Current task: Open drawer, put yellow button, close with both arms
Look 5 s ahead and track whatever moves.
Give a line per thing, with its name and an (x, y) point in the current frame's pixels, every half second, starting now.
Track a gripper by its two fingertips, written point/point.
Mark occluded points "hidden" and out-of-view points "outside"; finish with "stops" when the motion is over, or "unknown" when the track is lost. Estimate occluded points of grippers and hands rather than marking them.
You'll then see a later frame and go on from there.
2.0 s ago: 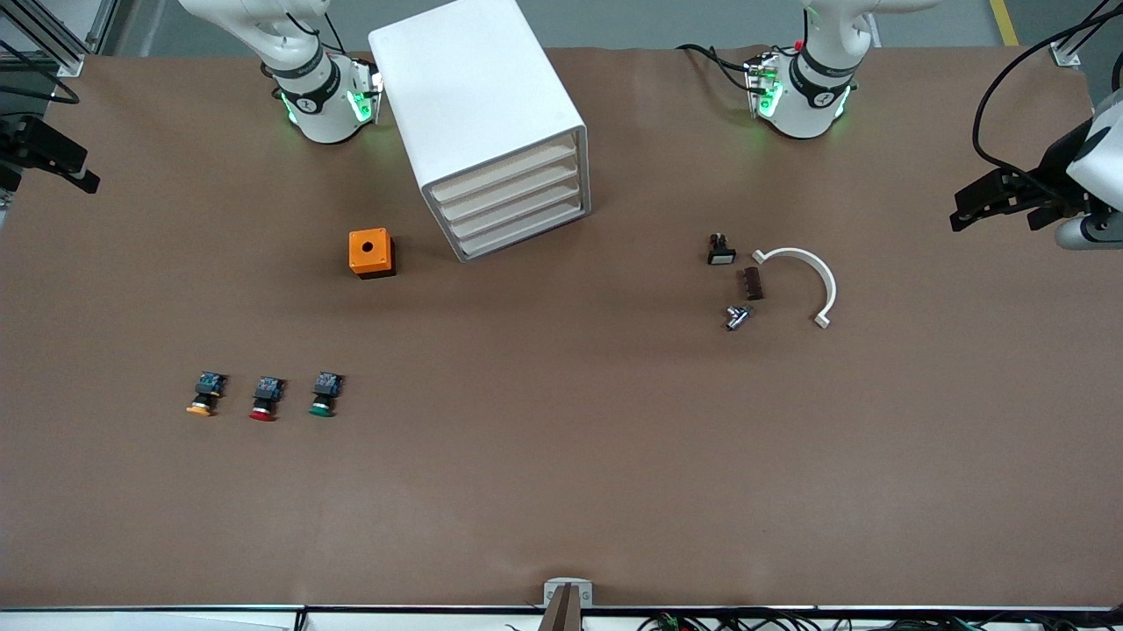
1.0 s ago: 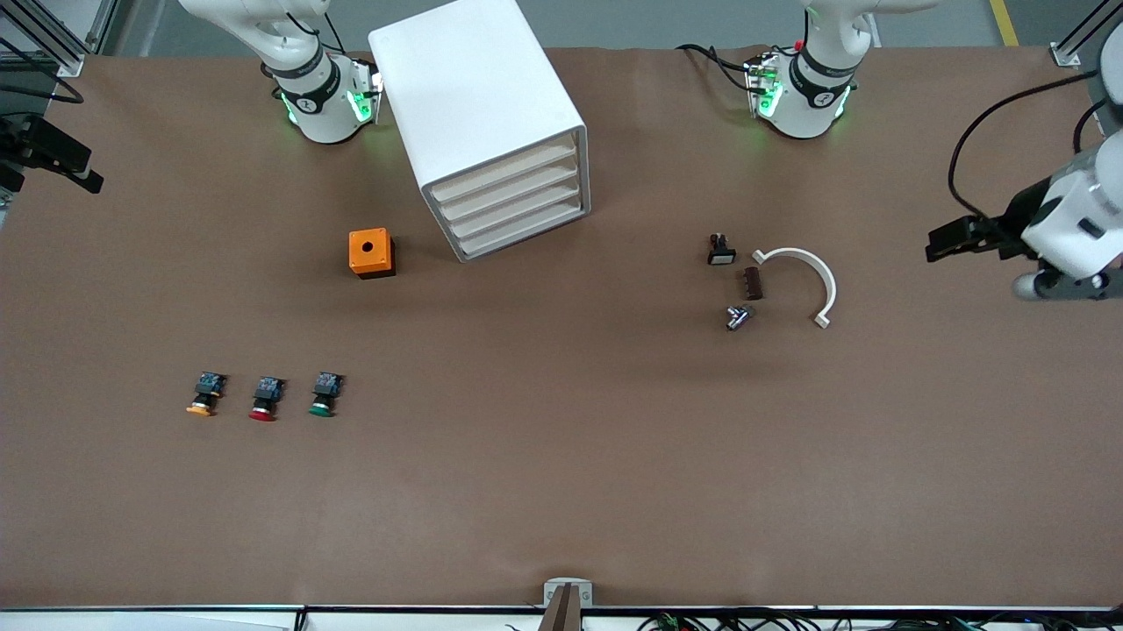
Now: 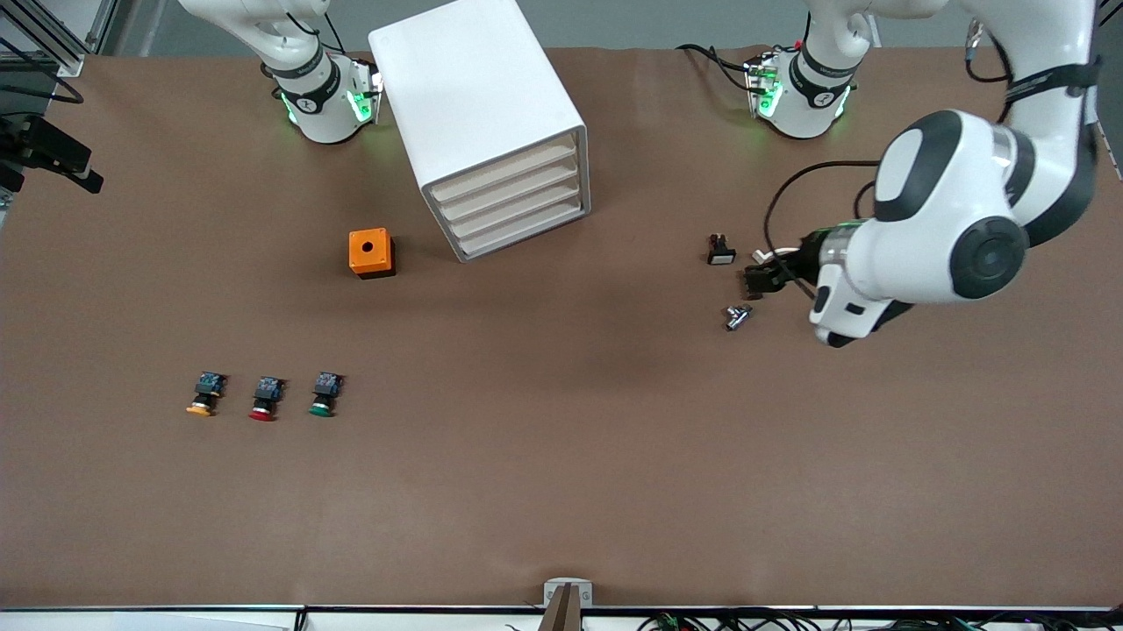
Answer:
yellow push button: (205, 394) (205, 394) (205, 394) (205, 394) (205, 394) (205, 394) (205, 394) (205, 394) (206, 393) (211, 378) (250, 331)
white cabinet drawer: (483, 107) (483, 107) (483, 107) (483, 107) (483, 107) (483, 107) (483, 107) (490, 125) (498, 145) (515, 181) (521, 195)
robot's left gripper: (752, 272)/(802, 245) (649, 272)/(681, 225) (599, 245)/(612, 196) (567, 215)/(568, 176) (548, 192)/(549, 167) (531, 171)/(531, 149) (524, 154)/(524, 146) (523, 158)/(523, 152) (532, 185)/(532, 180) (551, 224)/(550, 217) (559, 242)/(557, 229)
robot's right gripper: (24, 186)/(98, 187) (23, 189)/(96, 191) (72, 249)/(138, 247) (69, 298)/(133, 300) (119, 342)/(172, 347) (159, 365)/(205, 372) (177, 375)/(221, 382) (189, 383)/(232, 389) (203, 382)/(222, 384) (207, 367)/(226, 371) (254, 310)/(273, 321)

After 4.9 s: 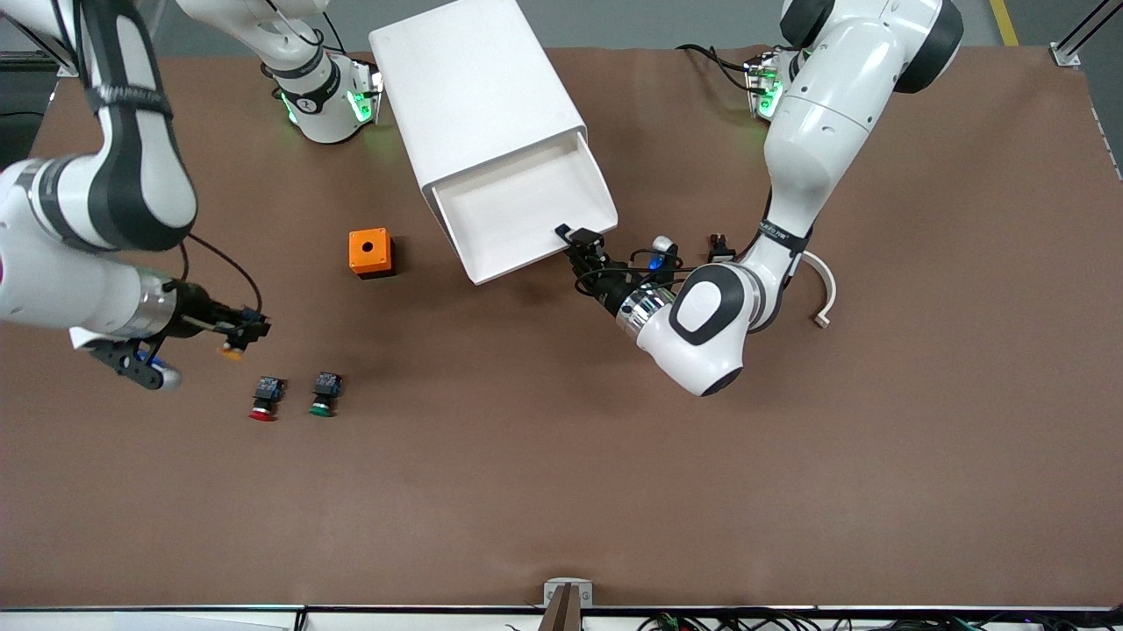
yellow push button: (239, 338) (339, 274) (425, 227) (481, 206) (513, 203) (532, 206) (536, 208) (537, 209) (537, 209) (535, 205) (524, 187)
white cabinet drawer: (521, 195) (521, 195) (521, 195) (521, 195) (521, 195) (521, 195) (521, 195) (521, 195) (521, 195) (519, 191) (509, 173)
robot's left gripper: (559, 238)/(557, 228) (562, 263)/(559, 228) (557, 282)/(567, 236) (589, 311)/(614, 260) (602, 338)/(640, 299) (577, 338)/(624, 308) (566, 325)/(613, 298) (565, 319)/(612, 293) (558, 298)/(606, 275) (540, 270)/(589, 250) (523, 247)/(572, 231)
robot's right gripper: (246, 319)/(265, 329) (349, 246)/(367, 263) (444, 209)/(458, 228) (495, 191)/(508, 209) (524, 188)/(536, 206) (543, 193)/(553, 211) (541, 189)/(555, 213) (504, 195)/(543, 229) (382, 231)/(438, 253) (215, 261)/(276, 270) (141, 264)/(208, 265)

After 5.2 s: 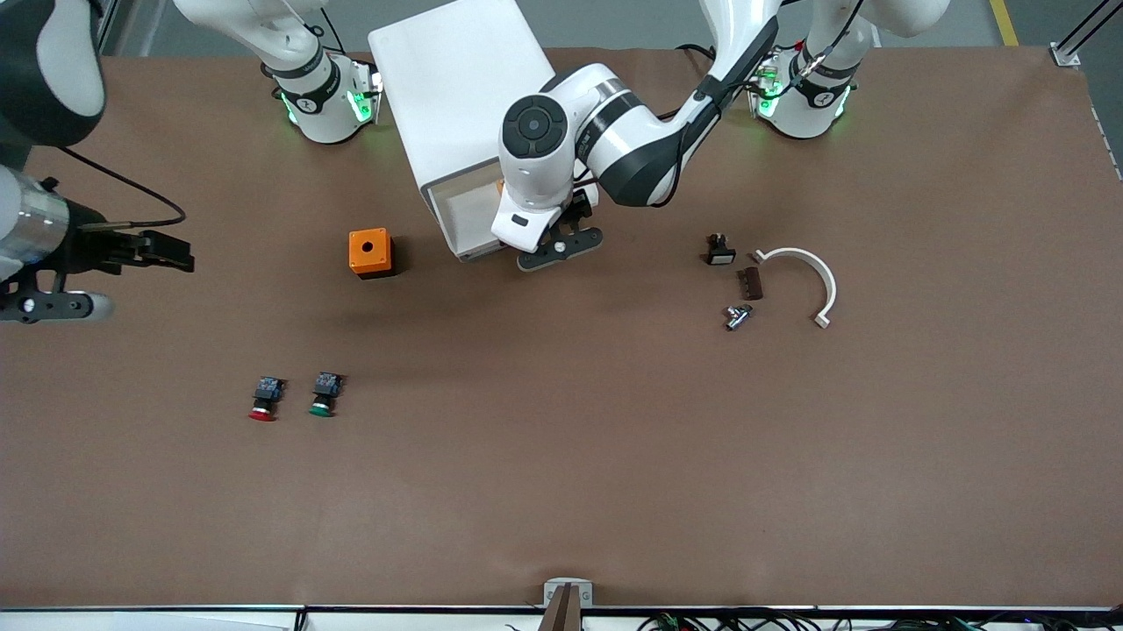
white cabinet drawer: (505, 165) (497, 143) (489, 124) (484, 111) stops
robot's left gripper: (518, 240)/(567, 223) (505, 219)/(553, 203) (493, 192)/(540, 178) (494, 190)/(540, 176) (510, 221)/(557, 202) (587, 298)/(629, 266) (669, 354)/(702, 312) (779, 342)/(824, 313) (890, 279)/(950, 272) (900, 266)/(962, 261) (898, 270)/(961, 267)
robot's right gripper: (119, 267)/(187, 264) (86, 268)/(154, 264) (58, 262)/(130, 259) (42, 230)/(115, 227) (25, 214)/(99, 211) (41, 195)/(113, 190) (40, 184)/(113, 178) (21, 176)/(95, 172) (16, 167)/(91, 165) stops

